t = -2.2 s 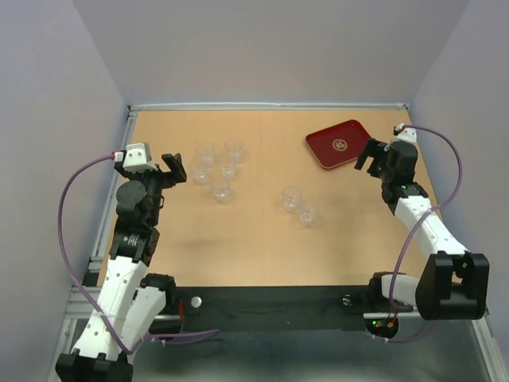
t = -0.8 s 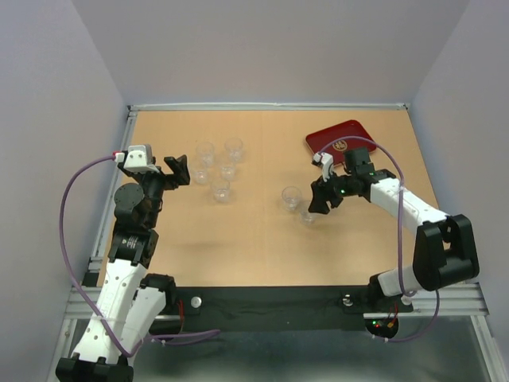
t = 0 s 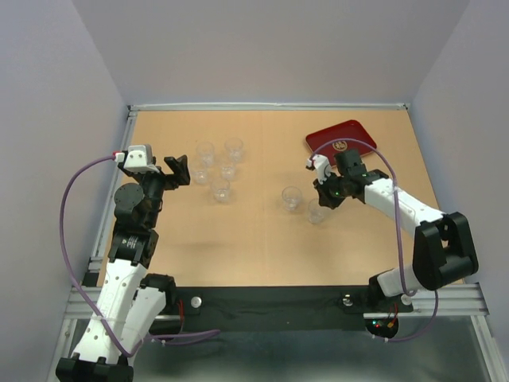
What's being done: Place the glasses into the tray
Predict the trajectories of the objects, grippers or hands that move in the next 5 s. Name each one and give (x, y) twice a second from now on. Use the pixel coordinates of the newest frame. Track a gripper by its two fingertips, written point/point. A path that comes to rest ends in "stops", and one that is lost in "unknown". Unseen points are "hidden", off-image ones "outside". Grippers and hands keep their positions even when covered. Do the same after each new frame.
clear glass: (316, 211) (352, 157) (356, 127) stops
clear glass: (292, 198) (292, 198) (292, 198) (292, 198) (292, 198) (292, 198) (292, 198) (292, 198) (292, 198) (297, 191) (308, 172)
robot's left gripper: (154, 157)/(184, 155) (155, 157)/(184, 155) (156, 157)/(185, 155) (157, 157)/(186, 156) (157, 157)/(186, 156) (166, 157)/(194, 157) (211, 161)/(231, 167) (262, 179)/(283, 184) (274, 184)/(292, 187) (286, 191)/(287, 192) (304, 161)/(304, 161)
robot's right gripper: (320, 203)/(320, 203) (360, 153)/(360, 153) (369, 124)/(369, 124) (367, 120)/(367, 120) (363, 124)/(368, 126) (359, 117)/(375, 119) (338, 155)/(356, 146) (337, 174)/(353, 164) (340, 172)/(358, 162) stops

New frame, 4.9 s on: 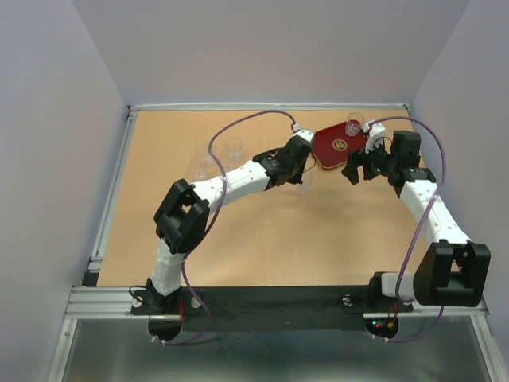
clear glass: (303, 181) (321, 141) (317, 131) (318, 130) (315, 133) (313, 135) (315, 135) (315, 135) (315, 135) (315, 135) hidden
robot's left gripper: (296, 176)/(296, 176) (310, 137)/(310, 137) (310, 127)/(310, 127) (311, 128)/(311, 128) (304, 134)/(304, 134) (304, 134)/(306, 134) (302, 133)/(310, 131) (302, 127)/(318, 124) (278, 100)/(300, 103) (201, 128)/(231, 133) (162, 162)/(194, 162)
robot's right gripper: (342, 171)/(360, 160) (346, 170)/(365, 161) (348, 169)/(367, 160) (347, 170)/(367, 161) (347, 170)/(367, 161) (347, 170)/(367, 161) (347, 170)/(367, 161) (347, 170)/(367, 161) (338, 176)/(355, 166) (309, 171)/(322, 160) (249, 150)/(265, 142)

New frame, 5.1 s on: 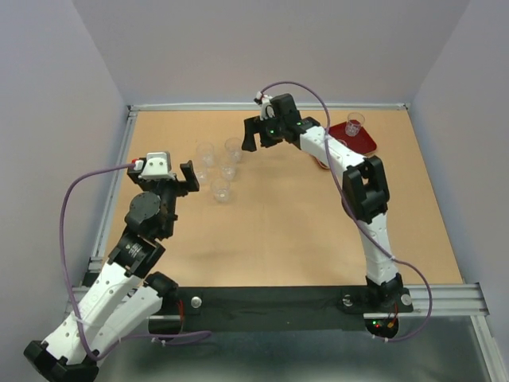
clear glass: (234, 150) (234, 149) (237, 149) (245, 147) (265, 148) (310, 151) (353, 145) (363, 139) stops
robot's right gripper: (243, 147)/(260, 141) (241, 141)/(257, 141) (243, 144)/(250, 144) (249, 143)/(249, 143) (260, 141)/(260, 141) (317, 144)/(317, 144) (369, 138)/(369, 138) (374, 134)/(374, 134) (373, 134)/(373, 134) (372, 134)/(376, 134) (370, 123)/(383, 124)

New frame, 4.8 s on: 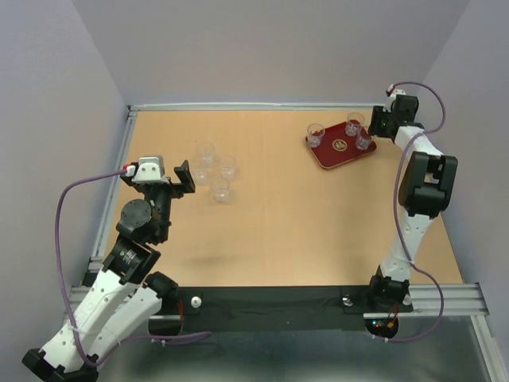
clear glass: (221, 189) (221, 189) (221, 189) (221, 189) (222, 189) (224, 187) (224, 187) (233, 182) (277, 163) (313, 151) (316, 150)
robot's left gripper: (153, 161)/(186, 160) (156, 161)/(189, 160) (184, 163)/(212, 163) (205, 176)/(217, 172) (209, 189)/(216, 185) (211, 186)/(218, 182) (209, 189)/(217, 185) (217, 188)/(217, 188) (265, 169)/(265, 169) (310, 146)/(310, 146) (320, 147)/(320, 147)
robot's right gripper: (370, 130)/(381, 131) (363, 125)/(375, 124) (352, 160)/(363, 157) (350, 165)/(361, 162) (350, 164)/(362, 161) (350, 164)/(362, 161) (351, 164)/(362, 161) (352, 163)/(364, 160) (355, 163)/(367, 160) (361, 162)/(375, 160) (363, 161)/(376, 159)

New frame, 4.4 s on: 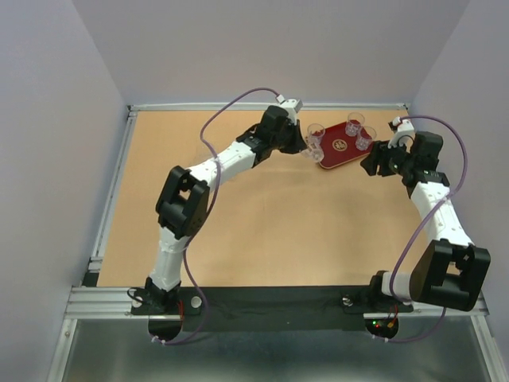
clear glass: (313, 151) (316, 150) (319, 149) (323, 148) stops
robot's left gripper: (306, 146)/(306, 146) (321, 144)/(321, 144) (316, 147)/(316, 147) (311, 147)/(317, 147) (313, 144)/(328, 144) (302, 116)/(325, 119) (212, 134)/(241, 136) (166, 163)/(198, 161) (146, 167)/(178, 161) stops
robot's right gripper: (361, 162)/(374, 160) (363, 161)/(376, 159) (363, 161)/(376, 159) (363, 161)/(377, 159) (362, 161)/(375, 159) (355, 165)/(370, 161) (339, 168)/(353, 162) (267, 152)/(278, 144) (221, 159)/(238, 153) (232, 155)/(242, 153) (238, 157)/(238, 157)

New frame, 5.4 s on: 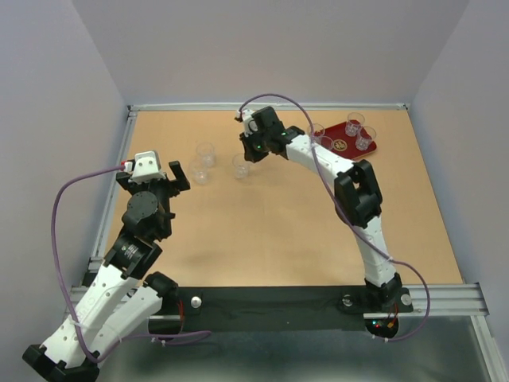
clear glass: (241, 166) (298, 125) (341, 108) (338, 118) (333, 128) (332, 133) stops
robot's left gripper: (144, 167)/(177, 161) (144, 166)/(177, 160) (145, 166)/(178, 160) (145, 166)/(178, 161) (145, 166)/(178, 160) (145, 166)/(178, 160) (146, 165)/(179, 160) (151, 164)/(184, 160) (163, 160)/(193, 158) (184, 163)/(206, 158) (187, 174)/(203, 165)
robot's right gripper: (246, 158)/(246, 158) (305, 118)/(305, 118) (350, 104)/(350, 104) (349, 117)/(349, 117) (344, 129)/(344, 129) (342, 131)/(343, 131) (337, 122)/(346, 124) (335, 119)/(345, 119) (333, 145)/(345, 140) (335, 165)/(347, 158) (335, 165)/(347, 159)

